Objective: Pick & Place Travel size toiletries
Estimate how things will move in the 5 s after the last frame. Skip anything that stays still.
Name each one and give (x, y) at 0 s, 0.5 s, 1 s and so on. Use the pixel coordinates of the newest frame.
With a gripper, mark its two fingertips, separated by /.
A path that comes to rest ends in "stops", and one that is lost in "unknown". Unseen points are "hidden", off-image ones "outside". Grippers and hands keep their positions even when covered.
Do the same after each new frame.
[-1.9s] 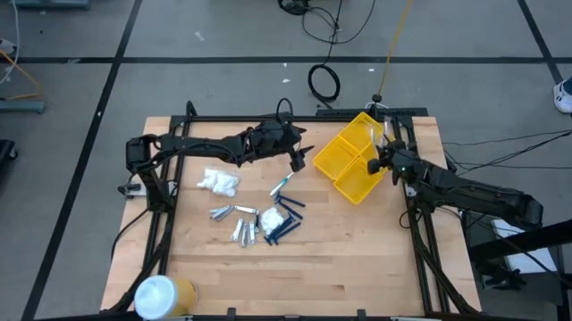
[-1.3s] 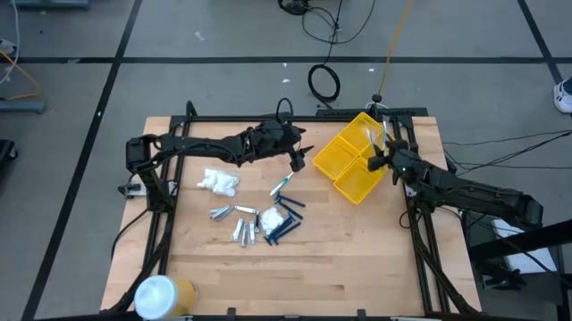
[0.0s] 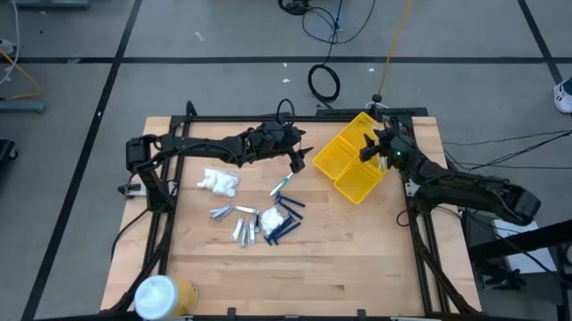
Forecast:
white and teal toothbrush: (282, 185) (282, 185) (282, 185) (282, 185) (281, 184) (287, 169) (311, 152) (324, 154) stops
robot's left gripper: (307, 133)/(313, 147) (298, 143)/(303, 158) (279, 167)/(285, 180) (277, 178)/(283, 190) (277, 183)/(281, 188) (279, 169)/(280, 169) (311, 154)/(311, 154) (326, 158)/(326, 159) stops
robot's right gripper: (364, 134)/(372, 130) (351, 151)/(354, 143) (350, 154)/(353, 145) (350, 154)/(352, 146) (349, 155)/(352, 146) (349, 155)/(352, 147) (349, 155)/(352, 147) (341, 152)/(344, 143) (324, 161)/(326, 151) (322, 160)/(323, 153) (323, 157)/(323, 155)

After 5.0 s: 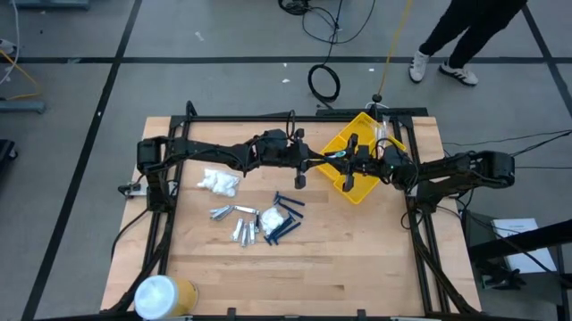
white and teal toothbrush: (326, 158) (326, 156) (331, 152) (357, 137) (378, 138) (378, 144) stops
robot's left gripper: (326, 159)/(326, 161) (326, 159)/(326, 161) (325, 152)/(326, 160) (315, 139)/(321, 156) (307, 132)/(314, 145) (307, 132)/(314, 145) (306, 133)/(313, 146) (306, 133)/(313, 146) (306, 133)/(313, 145) (307, 136)/(314, 148) (310, 156)/(314, 170)
robot's right gripper: (323, 157)/(323, 155) (323, 157)/(323, 156) (326, 147)/(326, 147) (353, 132)/(353, 131) (373, 149)/(373, 149) (374, 150)/(378, 149) (369, 141)/(380, 136) stops

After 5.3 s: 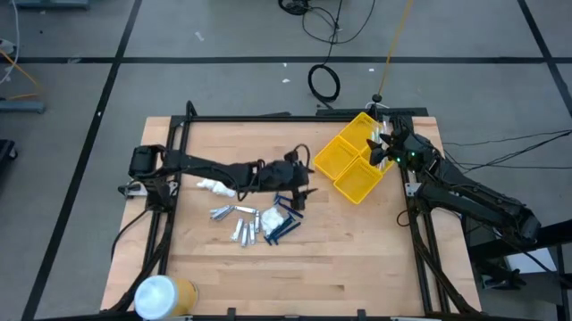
blue disposable razor: (290, 200) hidden hidden (290, 200) (290, 200) (290, 200) (290, 198) (291, 194) (303, 192) (314, 190) (324, 188)
robot's left gripper: (316, 174)/(318, 190) (313, 192)/(314, 208) (306, 195)/(307, 210) (290, 197)/(292, 212) (282, 188)/(284, 202) (287, 191)/(287, 205) (286, 196)/(286, 202) (291, 195)/(291, 196) (312, 189)/(312, 190) (324, 190)/(324, 191) (326, 189)/(326, 190)

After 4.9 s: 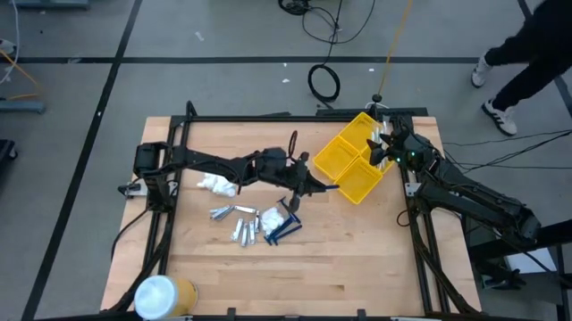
blue disposable razor: (324, 188) (324, 188) (324, 188) (324, 187) (326, 184) (327, 179) (329, 170) (329, 170) (331, 170) (336, 173) (341, 175)
robot's left gripper: (326, 189)/(326, 190) (326, 189)/(326, 189) (326, 189)/(326, 189) (326, 189)/(326, 189) (327, 186)/(327, 186) (330, 180)/(330, 181) (333, 170)/(333, 170) (333, 172)/(333, 173) (335, 171)/(335, 171) (342, 173)/(342, 174) (343, 177)/(343, 178)
robot's right gripper: (368, 140)/(379, 135) (368, 140)/(379, 135) (368, 140)/(379, 135) (368, 140)/(379, 135) (368, 140)/(379, 135) (368, 140)/(379, 135) (369, 128)/(380, 124) (354, 150)/(356, 146) (345, 171)/(346, 160) (338, 176)/(339, 164) (338, 170)/(338, 169)

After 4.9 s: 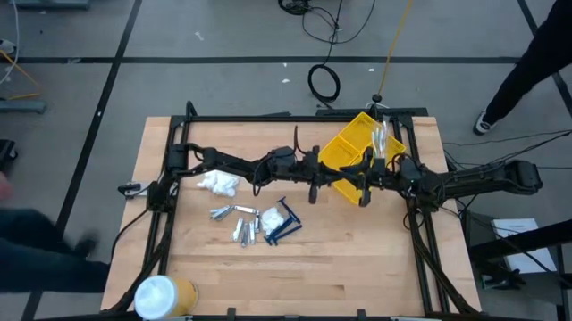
blue disposable razor: (341, 175) (341, 174) (342, 172) (355, 178) (360, 182) (355, 184) stops
robot's left gripper: (342, 176)/(342, 177) (343, 174)/(344, 184) (335, 156)/(341, 179) (301, 144)/(310, 163) (291, 149)/(301, 166) (290, 150)/(300, 167) (290, 158)/(298, 175) (294, 194)/(292, 216) (290, 191)/(288, 210) (281, 176)/(289, 193) (291, 188)/(301, 202)
robot's right gripper: (338, 171)/(338, 169) (338, 167)/(339, 166) (340, 166)/(340, 165) (353, 169)/(354, 168) (353, 171)/(356, 169) (347, 168)/(355, 159) (342, 184)/(344, 171) stops

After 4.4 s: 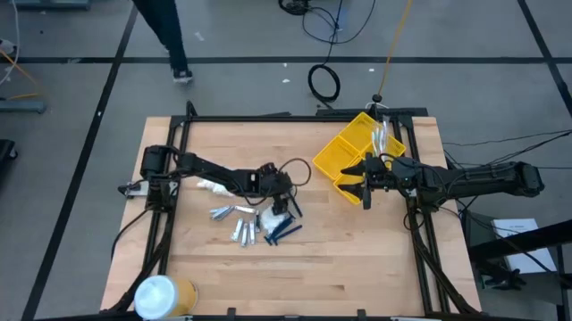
blue disposable razor: (293, 204) hidden hidden hidden hidden hidden (303, 176) (300, 178) (298, 179) (314, 180) (331, 180)
robot's left gripper: (283, 179)/(289, 197) (288, 184)/(299, 197) (291, 195)/(303, 210) (282, 196)/(292, 207) (287, 198)/(288, 199) (299, 176)/(299, 177) (307, 172)/(307, 172) (307, 174)/(307, 175) (307, 181)/(307, 182) (308, 183)/(308, 186) (299, 161)/(308, 183)
robot's right gripper: (339, 184)/(340, 172) (339, 184)/(340, 172) (339, 184)/(340, 171) (339, 184)/(340, 171) (339, 184)/(340, 171) (339, 184)/(340, 171) (335, 187)/(336, 174) (308, 196)/(308, 181) (294, 194)/(294, 182) (294, 188)/(294, 186) (306, 180)/(306, 179)

